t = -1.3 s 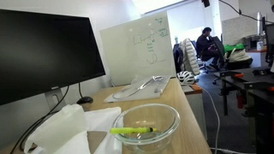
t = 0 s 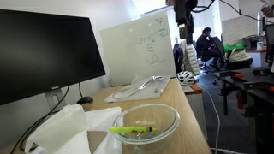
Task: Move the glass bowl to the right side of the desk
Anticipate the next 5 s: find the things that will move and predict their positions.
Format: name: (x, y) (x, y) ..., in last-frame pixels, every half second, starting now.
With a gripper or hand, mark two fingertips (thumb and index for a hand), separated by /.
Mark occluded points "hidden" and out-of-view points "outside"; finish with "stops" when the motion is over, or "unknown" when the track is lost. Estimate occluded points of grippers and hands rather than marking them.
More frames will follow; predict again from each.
clear glass bowl: (146, 127) (146, 127) (146, 128) (143, 132) (144, 134) (143, 120) (154, 99) (165, 89) (168, 90) (170, 94) (161, 95)
yellow highlighter: (133, 130) (133, 130) (133, 130) (129, 134) (137, 142) (133, 124) (141, 100) (160, 89) (164, 90) (164, 93) (156, 95)
human hand: (265, 6)/(262, 10) (267, 19)/(263, 22) (267, 23)/(264, 26) (268, 23)/(265, 26) (269, 21)/(265, 24) (266, 17)/(262, 20) (266, 16)/(262, 19) (266, 19)/(262, 22) (265, 22)/(261, 25) (263, 25)/(259, 29) (258, 28)/(253, 32)
gripper: (189, 44)/(184, 39) (178, 78)/(168, 78) (168, 108)/(156, 113) (165, 125)/(162, 128) (161, 126)/(159, 127) (156, 113)/(154, 114) (166, 93)/(164, 93) (175, 83)/(174, 83) (180, 86)/(179, 86) (180, 91)/(179, 90) (171, 92)/(170, 91)

